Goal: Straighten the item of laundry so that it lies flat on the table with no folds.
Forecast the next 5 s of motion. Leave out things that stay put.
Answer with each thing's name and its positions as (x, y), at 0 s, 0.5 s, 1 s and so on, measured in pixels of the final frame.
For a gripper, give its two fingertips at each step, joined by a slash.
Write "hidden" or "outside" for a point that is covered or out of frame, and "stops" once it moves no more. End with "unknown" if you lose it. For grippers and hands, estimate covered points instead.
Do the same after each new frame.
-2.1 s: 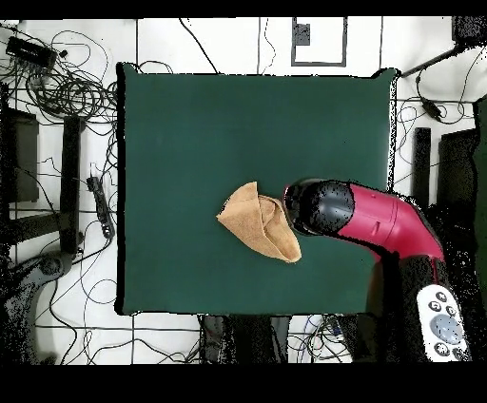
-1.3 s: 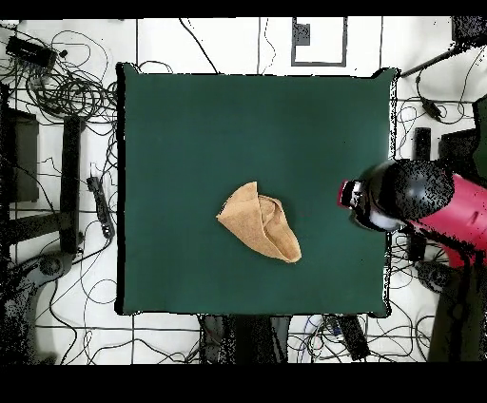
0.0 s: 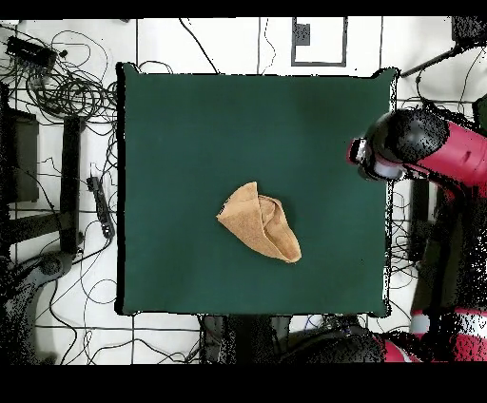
gripper: (357, 159)/(373, 164) (339, 166)/(354, 170) (341, 169)/(355, 173) (349, 167)/(363, 171) (351, 164)/(365, 169) (351, 163)/(365, 167) (345, 159)/(359, 163) (329, 150)/(343, 153) (313, 143)/(327, 145) (299, 139)/(314, 139) (283, 134)/(298, 134)

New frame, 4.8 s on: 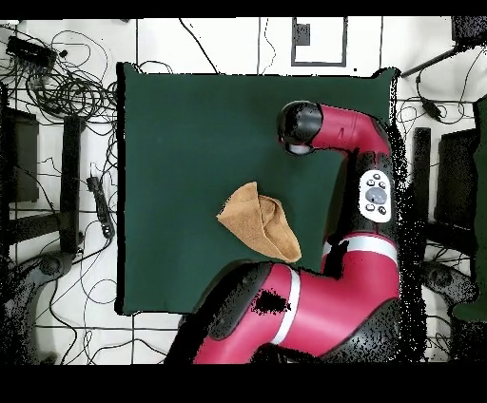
gripper: (291, 136)/(305, 137) (283, 133)/(298, 133) (284, 131)/(298, 132) (284, 131)/(298, 132) (285, 131)/(299, 133) (287, 130)/(301, 134) (300, 131)/(314, 135) (317, 123)/(332, 127) (319, 120)/(335, 124) (325, 123)/(339, 128) (338, 130)/(352, 135)

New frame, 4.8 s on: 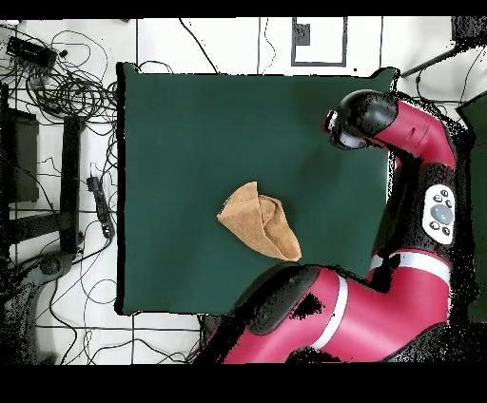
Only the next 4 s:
gripper: (333, 128)/(347, 133) (337, 134)/(351, 139) (328, 136)/(341, 141) (313, 132)/(327, 136) (307, 129)/(321, 133) (298, 127)/(312, 130) (281, 121)/(295, 123) (273, 118)/(288, 120) (268, 116)/(282, 118)

